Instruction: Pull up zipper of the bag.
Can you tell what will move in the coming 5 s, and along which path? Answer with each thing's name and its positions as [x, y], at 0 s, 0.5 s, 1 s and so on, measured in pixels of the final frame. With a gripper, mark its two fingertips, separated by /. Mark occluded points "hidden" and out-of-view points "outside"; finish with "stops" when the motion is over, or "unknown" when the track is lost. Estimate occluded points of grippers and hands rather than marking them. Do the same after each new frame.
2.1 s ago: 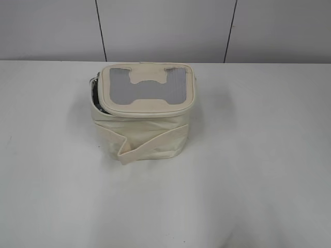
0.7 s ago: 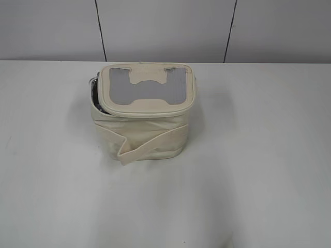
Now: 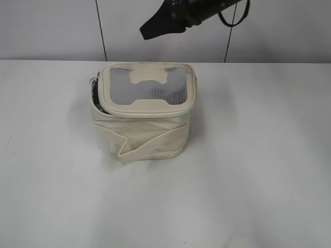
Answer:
metal ring zipper pull: [94, 80] [94, 80] [94, 80] [89, 76] [89, 76] [89, 76] [89, 76] [90, 75] [89, 73] [87, 81] [86, 103]
robot's left gripper: outside outside outside outside outside [71, 73]/[77, 81] [83, 75]/[89, 86] [90, 75]/[97, 85] [92, 80]/[92, 80] [80, 89]/[80, 89] [78, 102]/[78, 102]
robot's right gripper: [142, 32]/[150, 28] [117, 67]/[125, 63] [113, 69]/[120, 65] [115, 70]/[116, 70] [115, 70]/[116, 70] [115, 70]/[116, 70] [115, 70]/[116, 70] [115, 70]/[116, 69] [115, 70]/[116, 69] [115, 69]/[116, 69] [114, 67]/[115, 67]

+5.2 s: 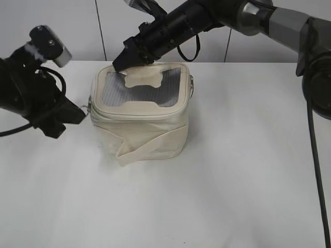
metal ring zipper pull: [85, 110] [148, 129] [153, 132] [155, 134] [156, 133] [156, 133] [156, 133] [157, 132] stops
metal ring zipper pull: [192, 86] [192, 86] [192, 87] [193, 88] [193, 88] [193, 88] [192, 91] [193, 94] [191, 93] [192, 96] [191, 112]
robot's left gripper: [82, 117]/[82, 117] [152, 138]/[152, 138] [146, 133]/[153, 140] [113, 49]/[123, 53] [163, 47]/[169, 53] [159, 59]/[164, 66] [161, 70]/[163, 72] stops
robot's right gripper: [114, 67]/[115, 67] [114, 67]/[115, 67] [125, 53]/[136, 55] [189, 47]/[195, 50] [216, 93]/[228, 91] [209, 97]/[222, 94] [208, 99]/[222, 94] [197, 99]/[209, 95] [181, 98]/[192, 94] [187, 100]/[187, 100] [196, 113]/[196, 113]

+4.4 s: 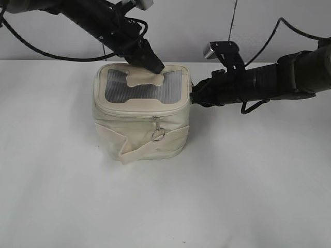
metal ring zipper pull: [158, 131] [159, 130] [157, 129] [141, 127] [139, 130] stops
metal ring zipper pull: [192, 93] [191, 109] [184, 123] [147, 127] [149, 131] stops
robot's left gripper: [161, 70]/[162, 71] [161, 70]/[162, 71] [162, 69]/[163, 69] [163, 68]/[164, 69] [135, 28]/[141, 29] [7, 45]/[15, 47] outside stops
robot's right gripper: [184, 97]/[184, 97] [197, 110]/[197, 110] [178, 143]/[178, 143] [133, 141]/[136, 140] [213, 140]/[233, 136] [324, 185]/outside outside stops

